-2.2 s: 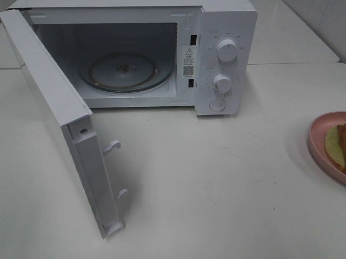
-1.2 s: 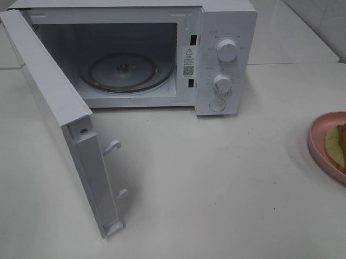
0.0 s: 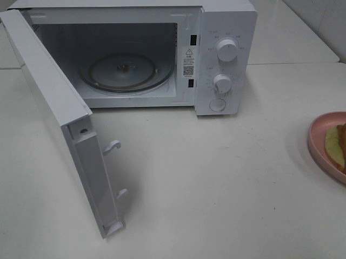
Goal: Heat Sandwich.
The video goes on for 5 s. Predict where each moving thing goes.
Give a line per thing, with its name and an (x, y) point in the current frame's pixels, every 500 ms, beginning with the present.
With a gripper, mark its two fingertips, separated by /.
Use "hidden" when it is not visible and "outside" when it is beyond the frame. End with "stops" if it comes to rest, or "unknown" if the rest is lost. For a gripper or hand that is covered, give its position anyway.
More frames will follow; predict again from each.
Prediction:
white microwave door: (58, 112) (58, 112) (58, 112) (58, 112) (58, 112) (58, 112) (58, 112) (58, 112) (64, 110) (90, 97) (103, 86)
black robot gripper: outside outside outside outside outside outside outside (12, 67)/(16, 72) (23, 72)/(28, 78) (58, 73)/(63, 77) (88, 70)/(94, 73)

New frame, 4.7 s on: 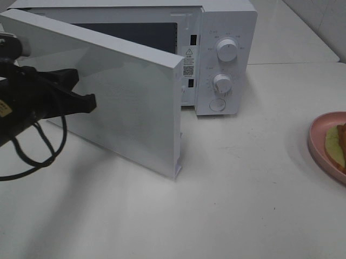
white microwave door: (101, 92) (104, 82) (108, 71) (110, 66) stops
black robot gripper: (71, 73)/(77, 77) (99, 68)/(106, 70) (126, 62)/(135, 63) (136, 58)/(145, 58) (135, 53)/(143, 53) (135, 53)/(144, 52) (155, 50)/(166, 49) (200, 59)/(210, 62) outside outside outside

